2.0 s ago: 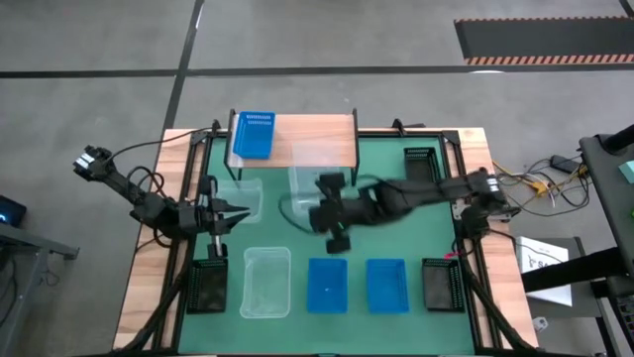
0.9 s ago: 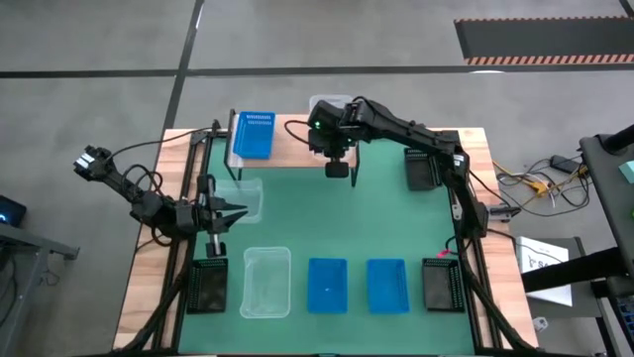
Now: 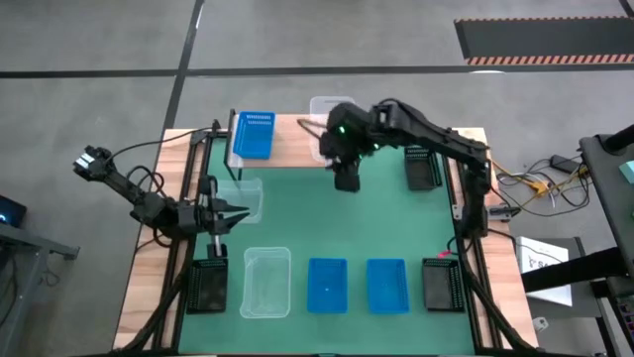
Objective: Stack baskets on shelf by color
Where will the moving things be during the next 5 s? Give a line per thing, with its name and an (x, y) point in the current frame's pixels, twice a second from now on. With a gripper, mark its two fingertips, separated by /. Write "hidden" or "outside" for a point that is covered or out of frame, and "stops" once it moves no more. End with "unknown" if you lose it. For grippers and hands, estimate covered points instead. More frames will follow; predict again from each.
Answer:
robot's left gripper: (247, 209)/(248, 211) (271, 237)/(271, 239) (281, 248)/(281, 250) (258, 279)/(258, 280) (256, 312)/(256, 313) (257, 337)/(256, 338) (251, 330)/(250, 338) (251, 318)/(250, 327) (253, 314)/(251, 323) (256, 314)/(255, 322) (245, 333)/(245, 336)
robot's right gripper: (324, 172)/(324, 164) (320, 255)/(317, 250) (335, 258)/(333, 255) (346, 259)/(344, 256) (353, 260)/(349, 251) (352, 263)/(346, 250) (350, 263)/(345, 250) (349, 263)/(343, 250) (346, 263)/(341, 250) (337, 267)/(331, 253) (305, 254)/(303, 248)

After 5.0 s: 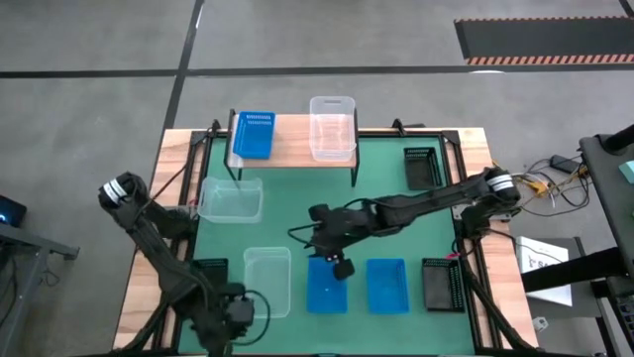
clear plastic basket: (266, 283) (269, 271) (272, 261) (272, 257) (269, 256) (269, 253) (269, 252) (269, 251) (272, 247) (282, 236) (290, 225)
robot's left gripper: (245, 333)/(245, 336) (229, 296)/(229, 296) (252, 315)/(252, 315) (240, 280)/(240, 280) (249, 304)/(249, 304) (248, 289)/(248, 289) (249, 292)/(249, 292) (262, 269)/(262, 269) (261, 248)/(261, 248) (261, 243)/(261, 243) (250, 217)/(250, 217)
robot's right gripper: (305, 254)/(303, 248) (304, 250)/(304, 250) (302, 227)/(302, 227) (305, 248)/(305, 248) (305, 233)/(305, 233) (301, 254)/(301, 254) (305, 256)/(304, 255) (295, 270)/(288, 258) (294, 273)/(290, 267) (294, 270)/(294, 270) (299, 261)/(299, 261)

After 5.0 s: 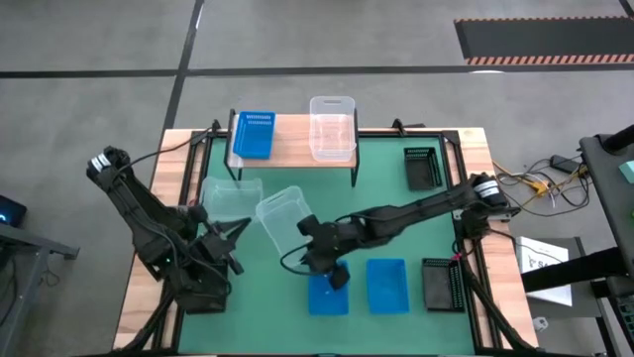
clear plastic basket: (290, 225) (312, 175) (336, 111) (337, 108) (333, 110) (332, 114) (332, 119) (333, 124) stops
robot's left gripper: (250, 217)/(250, 217) (246, 211)/(246, 211) (246, 212)/(246, 212) (246, 212)/(246, 212) (246, 212)/(246, 212) (246, 212)/(246, 212) (246, 212)/(246, 212) (252, 221)/(252, 221) (261, 233)/(261, 233) (267, 241)/(267, 241) (273, 253)/(273, 253)
robot's right gripper: (299, 261)/(299, 261) (310, 205)/(310, 205) (321, 141)/(321, 141) (320, 135)/(320, 135) (320, 132)/(320, 132) (319, 137)/(319, 137) (320, 139)/(320, 134) (322, 140)/(322, 135) (306, 133)/(306, 133) (304, 130)/(304, 130) (317, 174)/(317, 174)

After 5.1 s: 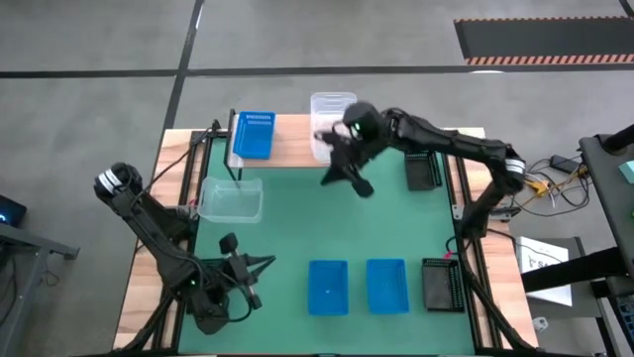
black perforated basket: (207, 286) (207, 286) (207, 286) (207, 286) (207, 286) (207, 286) (206, 289) (245, 283) (271, 220) (281, 134) (285, 131)
robot's left gripper: (275, 257)/(275, 257) (283, 270)/(283, 270) (245, 309)/(245, 309) (223, 319)/(223, 319) (211, 321)/(211, 331) (212, 310)/(211, 321) (213, 316)/(213, 317) (252, 322)/(252, 322) (272, 222)/(272, 222) (278, 150)/(278, 150) (286, 149)/(286, 149)
robot's right gripper: (321, 185)/(321, 185) (341, 234)/(341, 234) (348, 230)/(348, 230) (348, 231)/(348, 231) (349, 232)/(349, 232) (349, 232)/(349, 232) (350, 233)/(350, 233) (356, 242)/(356, 242) (371, 268)/(371, 268) (381, 282)/(381, 282) (384, 289)/(384, 289)

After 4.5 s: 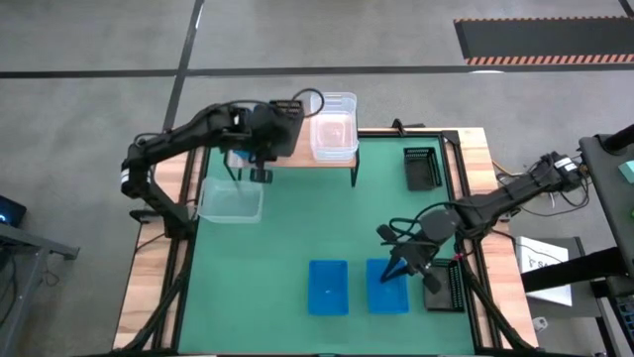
black perforated basket: (281, 128) (285, 131) (288, 135) stops
robot's left gripper: (278, 149)/(278, 149) (286, 149)/(286, 149) (292, 150)/(292, 152) (272, 155)/(271, 159) (256, 142)/(256, 143) (261, 148)/(261, 148) (263, 148)/(263, 148) (282, 234)/(282, 234) (262, 252)/(262, 252) (263, 252)/(263, 252) (263, 246)/(263, 246)
robot's right gripper: (381, 283)/(381, 283) (384, 290)/(384, 290) (384, 290)/(384, 290) (381, 290)/(381, 290) (380, 291)/(380, 291) (379, 291)/(379, 291) (378, 289)/(378, 289) (360, 297)/(360, 297) (348, 276)/(348, 276) (348, 272)/(345, 263) (340, 304)/(339, 293)

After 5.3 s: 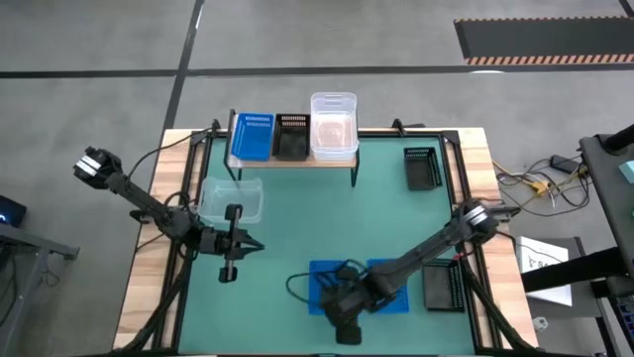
blue perforated basket: (328, 288) (328, 287) (325, 287) (305, 278) (289, 221) (273, 163) (260, 118) (258, 125) (256, 132) stops
robot's left gripper: (263, 247)/(263, 247) (253, 265)/(253, 265) (245, 262)/(245, 262) (231, 263)/(231, 263) (224, 255)/(224, 255) (221, 252)/(221, 252) (219, 250)/(219, 250) (219, 251)/(219, 251) (219, 251)/(219, 251) (220, 252)/(220, 252) (237, 230)/(237, 230)
robot's right gripper: (332, 322)/(332, 309) (333, 322)/(334, 313) (330, 318)/(330, 318) (310, 301)/(310, 301) (287, 234)/(287, 234) (264, 164)/(264, 164) (261, 140)/(261, 140) (262, 141)/(262, 141) (259, 143)/(262, 135) (256, 155)/(256, 155) (300, 248)/(300, 248)

